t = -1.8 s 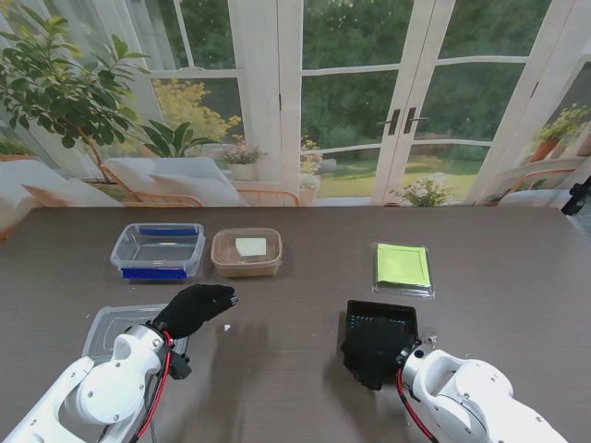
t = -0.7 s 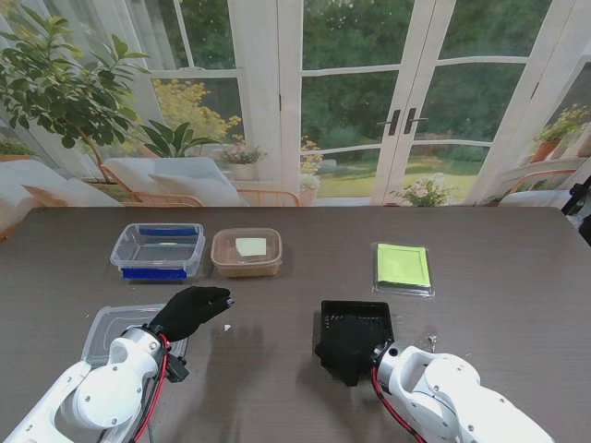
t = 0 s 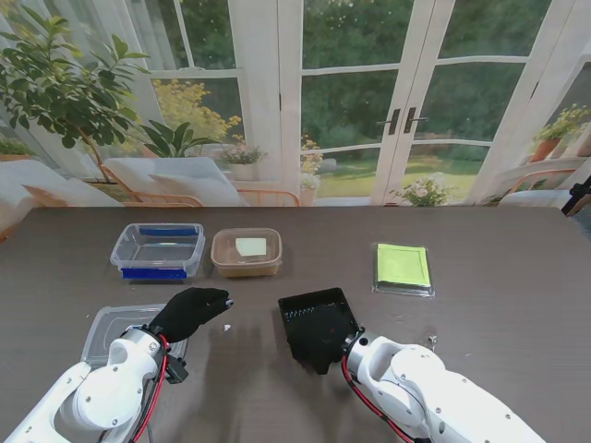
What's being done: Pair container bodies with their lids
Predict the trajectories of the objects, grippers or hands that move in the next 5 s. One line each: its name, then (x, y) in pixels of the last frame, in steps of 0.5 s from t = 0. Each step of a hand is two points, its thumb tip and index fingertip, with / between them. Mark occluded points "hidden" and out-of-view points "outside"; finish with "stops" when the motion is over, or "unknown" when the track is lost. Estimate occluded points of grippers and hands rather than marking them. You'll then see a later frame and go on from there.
black plastic tray: (320, 326) (305, 322) (295, 320) (289, 318) stops
left hand: (231, 302)/(227, 293) (230, 303)/(226, 294) (230, 304)/(226, 296) (230, 305)/(226, 297) (231, 307)/(227, 298) (231, 306)/(228, 298) (233, 302)/(230, 294) (235, 301)/(232, 294) (238, 303)/(234, 297) (240, 305)/(236, 299) (241, 307)/(236, 301)
right hand: (295, 356)/(289, 340) (277, 351)/(274, 333) (265, 345)/(262, 328) (256, 340)/(252, 322) (259, 339)/(259, 319) (279, 316)/(283, 296) (323, 265)/(329, 247) (347, 244)/(354, 228) (361, 239)/(369, 225) (369, 241)/(378, 229) (371, 249)/(379, 237)

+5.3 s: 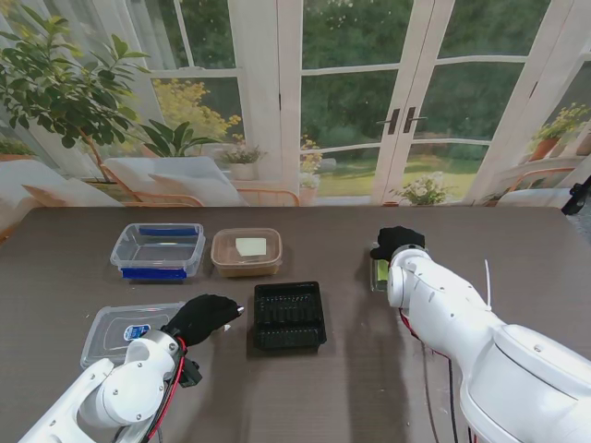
clear lid with green paper: (401, 269) (401, 268) (401, 268) (399, 269) (399, 269) (401, 271) (403, 277) (398, 286) (392, 298) (386, 309) (381, 320)
left hand: (241, 309)/(236, 304) (241, 310)/(235, 304) (236, 316)/(233, 308) (236, 316)/(232, 309) (236, 317)/(231, 309) (237, 317)/(232, 309) (236, 318)/(232, 311) (233, 322)/(230, 314) (232, 324)/(229, 316) stops
right hand: (372, 254)/(380, 241) (371, 255)/(380, 243) (369, 257)/(379, 244) (369, 256)/(378, 244) (370, 256)/(377, 245) (373, 258)/(380, 248) (374, 264)/(381, 255) (370, 274)/(376, 266) (363, 287)/(369, 278) (356, 300)/(360, 290) (353, 308)/(356, 297)

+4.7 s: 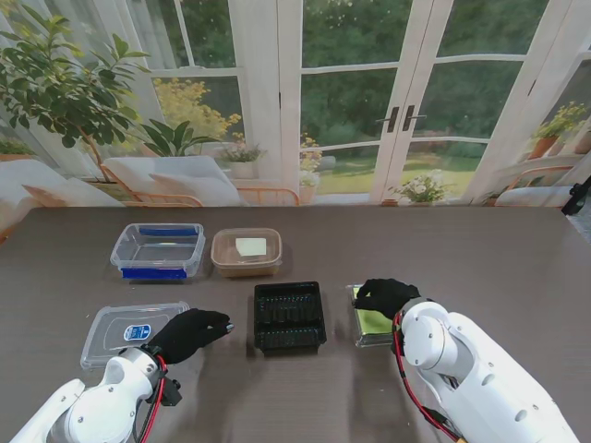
clear lid with green paper: (383, 313) (380, 325) (377, 332) (376, 332) (376, 336) (377, 347) (377, 358) (375, 364) (374, 367) (372, 368) (369, 369)
right hand: (355, 304)/(358, 293) (351, 311)/(355, 301) (349, 307)/(353, 296) (352, 300)/(358, 288) (360, 307)/(365, 296) (364, 319)/(368, 308) (366, 327)/(369, 315) (370, 319)/(375, 305) (387, 317)/(396, 308) (390, 332)/(396, 322) (391, 342)/(395, 332)

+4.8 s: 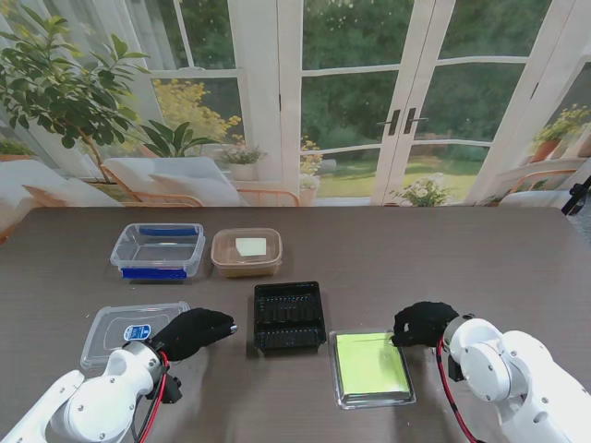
clear lid with green paper: (371, 368) (366, 370) (360, 372) (359, 372) (356, 377) (351, 383) (347, 388) stops
left hand: (235, 328)/(232, 319) (235, 328)/(232, 320) (235, 329)/(232, 320) (237, 329)/(233, 321) (237, 331)/(234, 323) (244, 334)/(239, 326) (251, 337)/(247, 330) (267, 341)/(261, 336) (290, 346)/(282, 345) (311, 352)/(301, 353) (320, 357)/(309, 362)
right hand: (392, 340)/(396, 330) (391, 344)/(394, 334) (390, 349)/(392, 338) (382, 346)/(377, 327) (378, 353)/(370, 335) (378, 360)/(367, 342) (378, 366)/(365, 348) (382, 368)/(372, 351) (389, 367)/(385, 354) (395, 365)/(398, 356) (392, 372)/(394, 362)

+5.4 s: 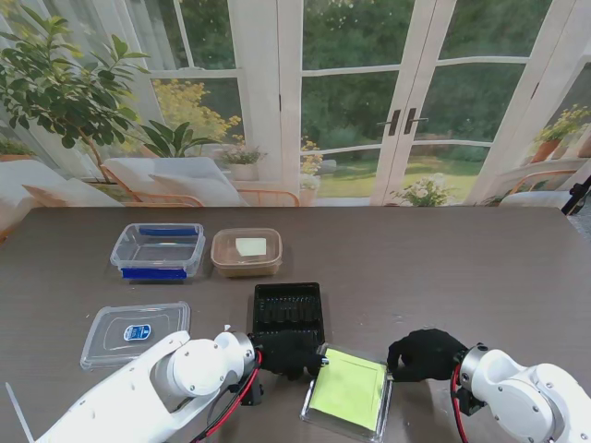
clear lid with green paper: (348, 392) (346, 394) (343, 397) (335, 399) (323, 402) (310, 404) (302, 404) (297, 402) (296, 404) stops
left hand: (326, 361)/(315, 369) (323, 365)/(310, 374) (321, 370)/(306, 379) (314, 373)/(298, 383) (303, 375)/(287, 386) (293, 378)/(276, 389) (285, 380)/(268, 391) (280, 381)/(262, 391) stops
right hand: (389, 377)/(392, 366) (385, 379)/(386, 368) (380, 382)/(379, 370) (372, 386)/(371, 374) (361, 392)/(361, 379) (350, 397)/(350, 385) (340, 396)/(341, 383) (331, 392)/(334, 378) (329, 395)/(331, 380) (329, 396)/(331, 381) (331, 399)/(334, 385)

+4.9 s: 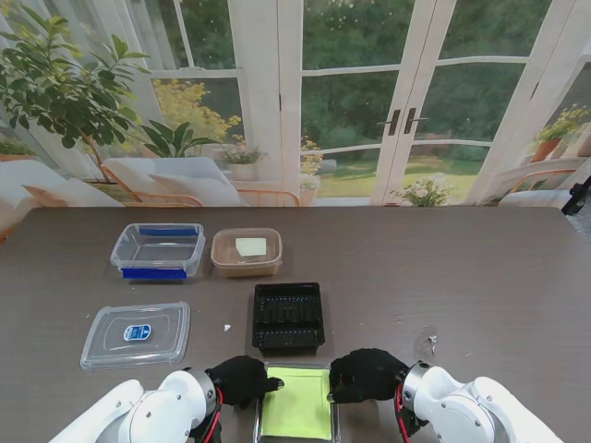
clear lid with green paper: (297, 406) (298, 406) (300, 401) (301, 391) (301, 378) (302, 377) (302, 377) (299, 363) (295, 350) (292, 336) (291, 327)
left hand: (282, 384)/(263, 395) (285, 383)/(265, 393) (285, 379)/(267, 388) (285, 372)/(266, 380) (284, 361)/(265, 369) (285, 360)/(265, 369) (286, 359)/(266, 368) (282, 344)/(263, 354) (278, 330)/(260, 341) (274, 317)/(258, 330) (273, 307)/(257, 320)
right hand: (330, 398)/(333, 384) (335, 402)/(338, 389) (336, 398)/(340, 384) (335, 386)/(340, 373) (331, 371)/(339, 358) (332, 370)/(339, 358) (332, 369)/(340, 357) (327, 355)/(336, 344) (321, 341)/(331, 330) (315, 327)/(327, 317) (314, 317)/(326, 307)

